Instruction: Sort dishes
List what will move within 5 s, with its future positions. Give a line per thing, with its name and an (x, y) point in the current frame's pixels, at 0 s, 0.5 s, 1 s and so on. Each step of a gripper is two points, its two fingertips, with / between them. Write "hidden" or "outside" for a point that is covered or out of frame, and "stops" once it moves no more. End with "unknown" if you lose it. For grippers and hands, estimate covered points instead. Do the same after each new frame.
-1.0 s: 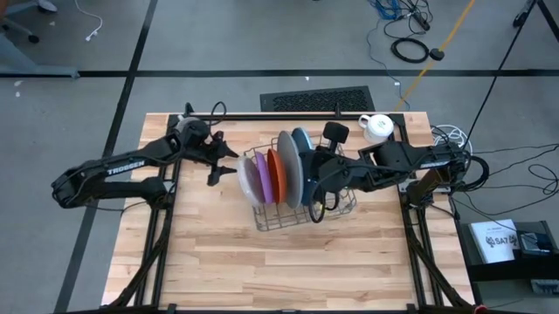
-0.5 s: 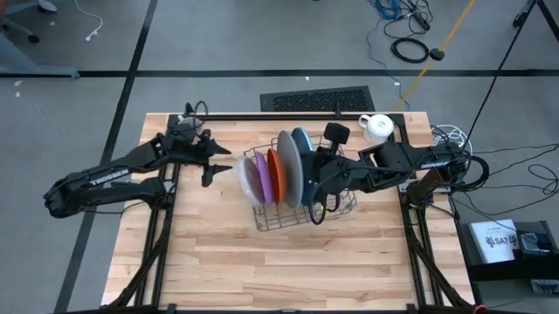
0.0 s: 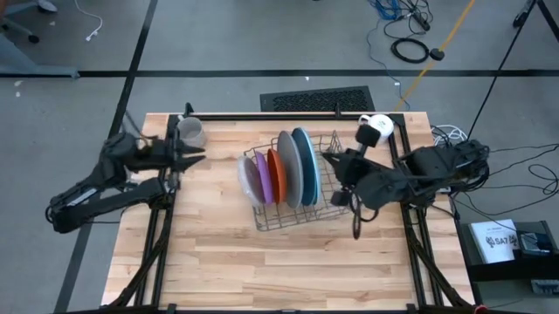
robot's left gripper: (208, 149)/(208, 156) (190, 161)/(190, 161) (208, 168)/(208, 168) (218, 174)/(218, 174) (221, 169)/(221, 169) stops
robot's right gripper: (323, 153)/(323, 153) (342, 174)/(342, 174) (356, 182)/(356, 182) stops

